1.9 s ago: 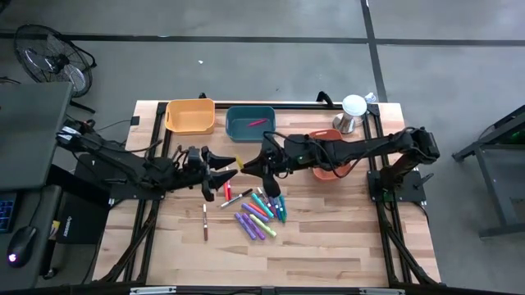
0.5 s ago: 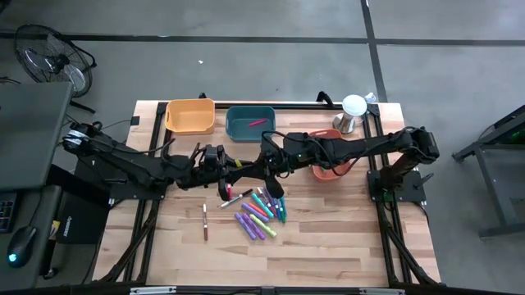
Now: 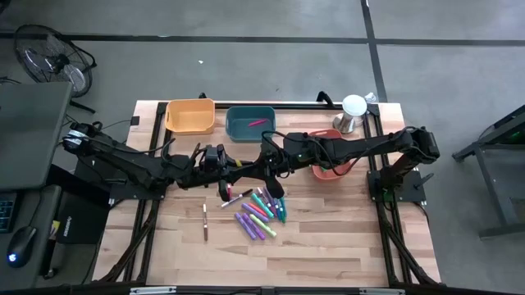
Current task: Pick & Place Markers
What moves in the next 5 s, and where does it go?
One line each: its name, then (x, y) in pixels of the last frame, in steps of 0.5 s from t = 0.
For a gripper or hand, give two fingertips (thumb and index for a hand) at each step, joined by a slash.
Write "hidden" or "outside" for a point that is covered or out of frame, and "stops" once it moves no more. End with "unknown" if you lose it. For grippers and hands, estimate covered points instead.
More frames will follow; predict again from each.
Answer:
yellow crayon: (240, 166) (240, 167) (242, 159) (247, 132) (244, 112) (248, 112) hidden hidden hidden hidden hidden
hand on the left: outside outside outside outside outside (212, 290)/(217, 284) (218, 291)/(225, 284) (221, 292)/(229, 284) (218, 293)/(223, 285) outside outside
robot's left gripper: (253, 166)/(253, 168) (253, 168)/(254, 169) (254, 159)/(254, 161) (259, 132)/(259, 134) (251, 112)/(252, 113) (249, 115)/(249, 117) (255, 122)/(255, 124) (253, 124)/(253, 127) (248, 125)/(248, 129) (243, 126)/(243, 130) (244, 131)/(245, 135)
robot's right gripper: (243, 172)/(243, 170) (245, 177)/(245, 170) (277, 159)/(280, 149) (296, 152)/(301, 143) (299, 143)/(306, 135) (300, 139)/(307, 131) (301, 139)/(308, 131) (302, 140)/(309, 132) (302, 140)/(309, 133) (301, 145)/(308, 138) (291, 165)/(299, 158)

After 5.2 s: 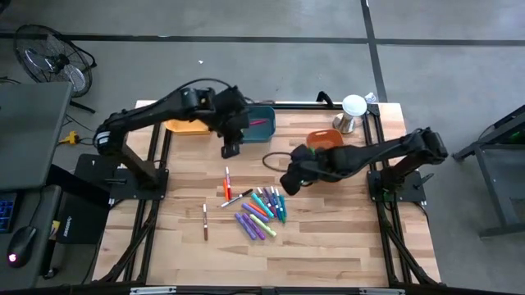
teal crayon: (283, 204) hidden hidden hidden hidden hidden hidden hidden hidden (276, 171) (266, 166)
robot's left gripper: (243, 138)/(243, 143) (224, 162)/(225, 167) (217, 176)/(217, 181) (216, 180)/(216, 185) (215, 181)/(216, 186) (215, 181)/(216, 187) (216, 181)/(216, 187) (216, 181)/(216, 187) (216, 181)/(216, 186) (223, 177)/(223, 182) (242, 176)/(242, 182)
robot's right gripper: (289, 174)/(297, 168) (290, 197)/(297, 191) (284, 205)/(292, 200) (283, 206)/(291, 201) (282, 207)/(290, 202) (286, 212)/(293, 206) (289, 214)/(293, 210) (293, 214)/(294, 214) (292, 206)/(293, 206) (284, 186)/(285, 186) (267, 171)/(268, 170)

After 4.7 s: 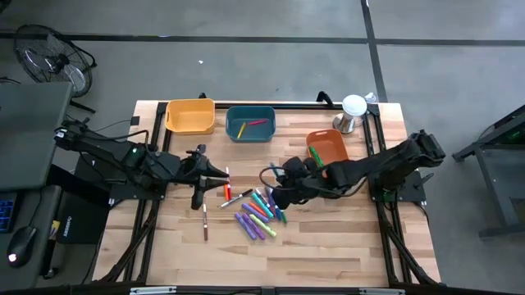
teal crayon: (276, 171) (259, 162) (260, 167) (257, 170) (255, 170) (255, 170) (255, 171) (254, 170) (254, 157) (249, 135) (245, 122)
robot's left gripper: (229, 176)/(229, 181) (248, 176)/(248, 182) (252, 166)/(253, 171) (256, 169)/(257, 174) (262, 168)/(263, 174) (263, 169)/(264, 171) (264, 172)/(264, 175) (264, 171)/(264, 174) (263, 156)/(263, 158) (253, 135)/(254, 137) (247, 120)/(248, 122)
robot's right gripper: (278, 179)/(279, 178) (261, 170)/(262, 169) (263, 174)/(263, 173) (259, 176)/(260, 175) (258, 177)/(259, 175) (258, 177)/(259, 176) (258, 179)/(259, 173) (263, 179)/(266, 167) (290, 170)/(296, 160) (293, 170)/(299, 161) (295, 162)/(302, 154)

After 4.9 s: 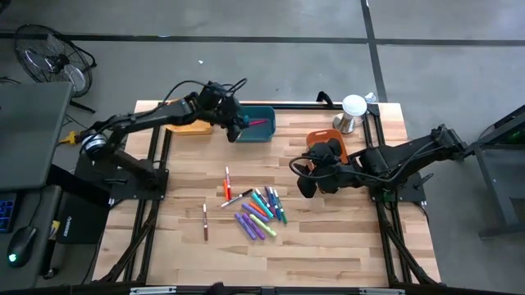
robot's left gripper: (248, 123)/(249, 124) (247, 117)/(247, 119) (242, 115)/(242, 118) (240, 117)/(240, 120) (241, 120)/(241, 123) (239, 121)/(239, 125) (239, 124)/(240, 128) (231, 143)/(231, 148) (225, 178)/(226, 182) (209, 178)/(210, 183) (206, 177)/(206, 182)
robot's right gripper: (295, 164)/(302, 156) (295, 157)/(302, 149) (295, 157)/(303, 150) (295, 157)/(303, 150) (295, 158)/(303, 151) (295, 161)/(302, 153) (293, 168)/(300, 161) (285, 191)/(292, 184) (285, 209)/(293, 203) (283, 214)/(291, 209) (281, 211)/(289, 206)

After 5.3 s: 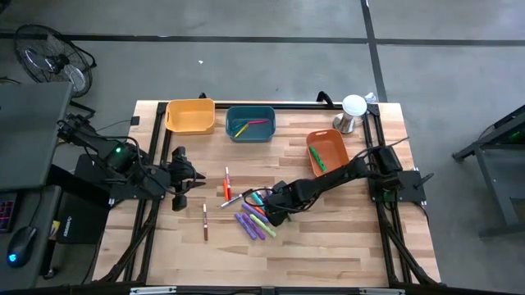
green and white pen: (282, 206) (284, 205) (287, 204) (286, 200) (280, 185) (275, 174) (272, 167) (270, 161) stops
robot's left gripper: (206, 178)/(206, 182) (206, 178)/(206, 182) (206, 178)/(206, 183) (206, 178)/(207, 183) (213, 182)/(213, 187) (235, 180)/(235, 185) (252, 158)/(252, 171) (270, 152)/(270, 164) (276, 153)/(277, 165) (277, 157)/(277, 160) (277, 159)/(277, 161)
robot's right gripper: (281, 212)/(289, 206) (284, 212)/(290, 207) (288, 210)/(288, 209) (285, 204)/(286, 204) (280, 192)/(281, 192) (278, 175)/(279, 174) (275, 166)/(276, 164) (271, 165)/(272, 164) (270, 167)/(271, 166) stops

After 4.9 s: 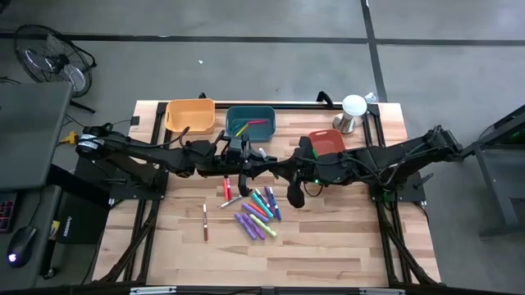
green and white pen: (268, 162) (268, 160) (261, 145) (238, 117) (211, 106) (199, 107) (189, 109) (186, 115) (193, 121) stops
robot's left gripper: (277, 159)/(277, 161) (277, 160)/(278, 161) (271, 140)/(272, 141) (242, 109)/(243, 109) (215, 99)/(216, 100) (202, 102)/(203, 102) (190, 105)/(191, 106) (189, 113)/(189, 114) (191, 116)/(192, 119) (198, 114)/(199, 117) (200, 102)/(202, 104)
robot's right gripper: (270, 169)/(271, 168) (271, 173)/(274, 161) (294, 160)/(299, 148) (301, 160)/(307, 150) (302, 152)/(309, 142) stops

